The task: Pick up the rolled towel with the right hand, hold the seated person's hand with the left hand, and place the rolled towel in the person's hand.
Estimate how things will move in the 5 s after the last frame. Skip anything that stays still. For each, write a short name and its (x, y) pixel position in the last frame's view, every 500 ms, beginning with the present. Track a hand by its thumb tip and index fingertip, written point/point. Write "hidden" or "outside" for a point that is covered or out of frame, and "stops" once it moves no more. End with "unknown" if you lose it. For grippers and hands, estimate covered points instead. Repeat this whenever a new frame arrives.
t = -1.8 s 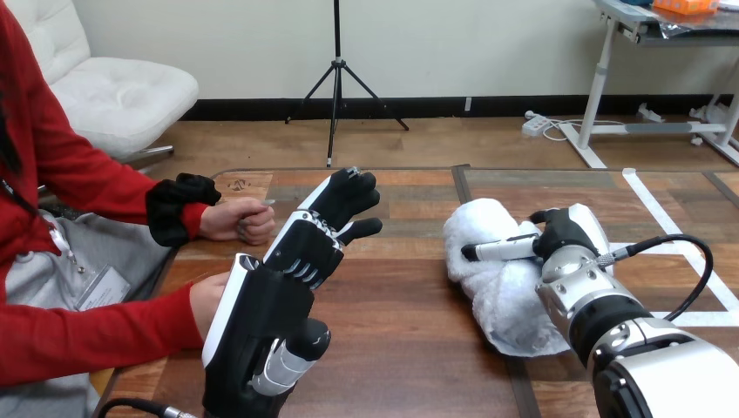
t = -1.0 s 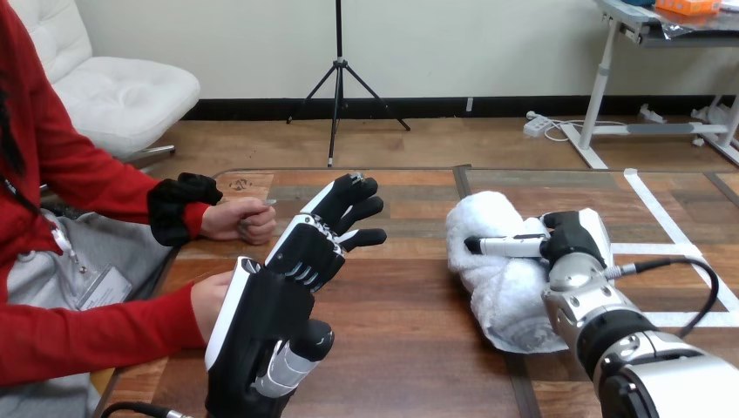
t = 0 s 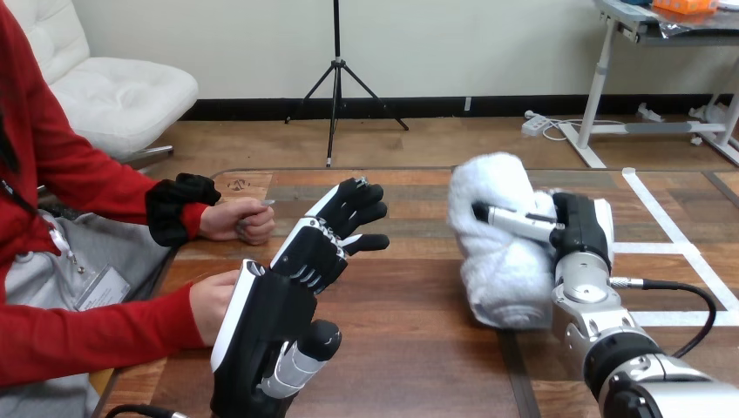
white rolled towel: (506, 240) (496, 224) (487, 208) (475, 206) (462, 225) (462, 226) (473, 226) (480, 224) (478, 222) (481, 219) (495, 203)
left robot hand: (330, 333)/(388, 242) (331, 334)/(356, 234) (331, 336)/(324, 227) (318, 330)/(278, 199) (283, 320)/(209, 157) (246, 328)/(161, 159) (208, 352)/(143, 202) (185, 375)/(140, 237) (179, 396)/(154, 267) (171, 406)/(157, 290) (164, 404)/(160, 295)
right robot hand: (473, 209)/(535, 197) (467, 194)/(524, 179) (461, 180)/(514, 160) (452, 179)/(501, 156) (441, 197)/(488, 172) (443, 202)/(491, 172) (455, 204)/(505, 167) (463, 203)/(517, 161) (462, 205)/(519, 154) (464, 203)/(526, 147) (479, 190)/(550, 127)
human hand (with ring) on the left: (260, 271)/(257, 288) (261, 271)/(258, 288) (263, 271)/(258, 288) (264, 271)/(260, 289) (268, 271)/(263, 290) (269, 278)/(264, 297) (267, 284)/(262, 302) stops

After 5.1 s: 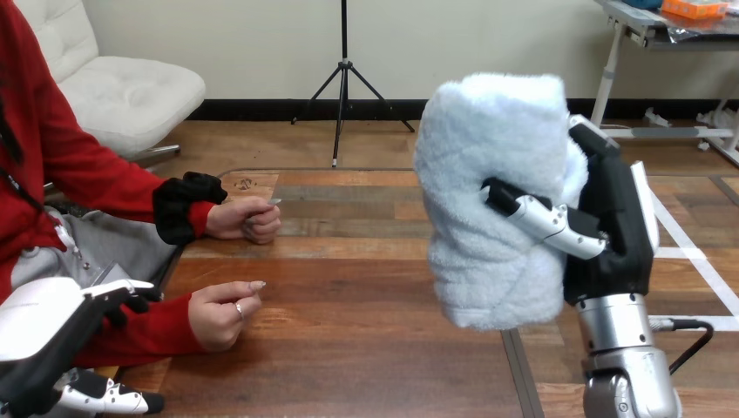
white rolled towel: (499, 199) (494, 190) (488, 188) (491, 188) (490, 191) (482, 193) (477, 196) (477, 201) (476, 211) stops
left robot hand: (163, 403)/(161, 296) (158, 401)/(165, 298) (156, 398)/(167, 297) (156, 393)/(161, 275) (156, 380)/(157, 257) (157, 370)/(151, 244) (159, 365)/(149, 237) (160, 363)/(154, 241) (158, 360)/(157, 244) (161, 352)/(160, 243) (165, 345)/(164, 245)
right robot hand: (483, 187)/(555, 122) (480, 180)/(557, 108) (477, 181)/(555, 102) (479, 181)/(558, 102) (479, 185)/(558, 102) (473, 188)/(550, 102) (469, 190)/(545, 102) (469, 195)/(544, 107) (468, 204)/(542, 116) (469, 207)/(544, 118) (472, 209)/(549, 116)

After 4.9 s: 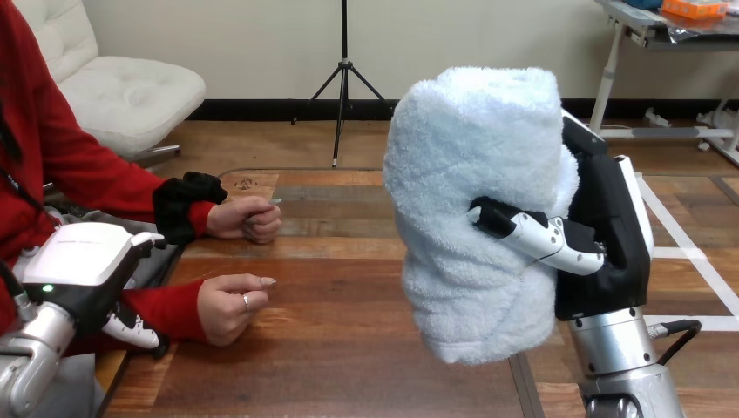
white rolled towel: (479, 212) (484, 210) (483, 215) (481, 215) (479, 216) (478, 216) (476, 216) (475, 217) (473, 217) (466, 208) (445, 201)
left robot hand: (165, 345)/(164, 244) (166, 345)/(166, 249) (167, 344)/(170, 254) (169, 344)/(174, 263) (171, 344)/(179, 272) (171, 345)/(179, 276) (171, 346)/(177, 280) (172, 346)/(178, 282) (173, 347)/(179, 283) stops
right robot hand: (471, 209)/(547, 117) (476, 208)/(554, 112) (475, 211)/(553, 114) (473, 211)/(552, 116) (471, 210)/(550, 117) (470, 210)/(548, 119) (469, 210)/(547, 120) (468, 210)/(544, 121) (466, 210)/(542, 120) (461, 202)/(537, 112) (435, 194)/(509, 105)

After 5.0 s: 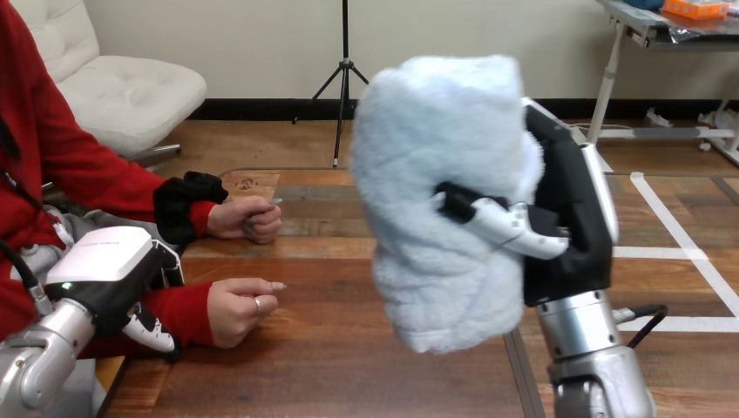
white rolled towel: (445, 201) (417, 221) (406, 242) (403, 255) (401, 263) (394, 275) (378, 289) (369, 302) (363, 305) stops
left robot hand: (178, 352)/(181, 286) (188, 356)/(189, 290) (195, 359)/(197, 293) (206, 366)/(208, 300) (214, 370)/(216, 300) (219, 363)/(224, 296) (227, 357)/(231, 290) (231, 356)/(235, 287) (236, 349)/(238, 280) (239, 341)/(241, 273) (241, 340)/(243, 271)
right robot hand: (435, 194)/(509, 105) (403, 210)/(469, 126) (389, 229)/(447, 154) (385, 239)/(438, 169) (381, 247)/(431, 179) (372, 256)/(420, 194) (352, 271)/(395, 212) (341, 284)/(380, 230) (333, 287)/(372, 233) stops
human hand (with ring) on the left: (284, 286)/(276, 303) (290, 292)/(283, 308) (300, 299)/(291, 316) (312, 320)/(307, 334) (322, 318)/(334, 352) (330, 306)/(349, 365) (326, 297)/(352, 359) (319, 297)/(365, 356) (314, 290)/(375, 334) (309, 284)/(383, 314) (309, 283)/(384, 327)

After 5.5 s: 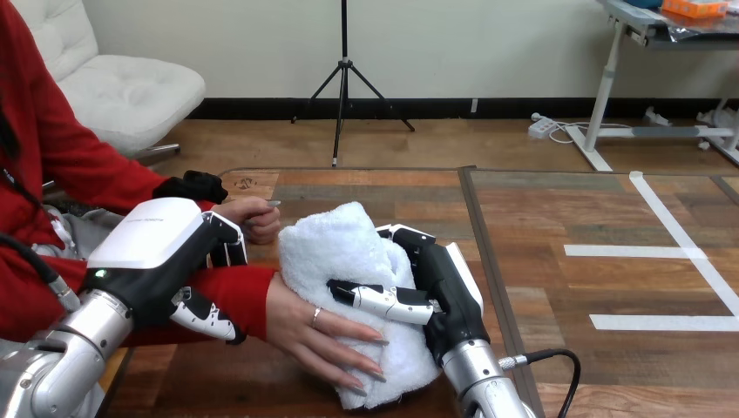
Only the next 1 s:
left robot hand: (242, 338)/(245, 269) (244, 337)/(251, 264) (245, 336)/(257, 258)

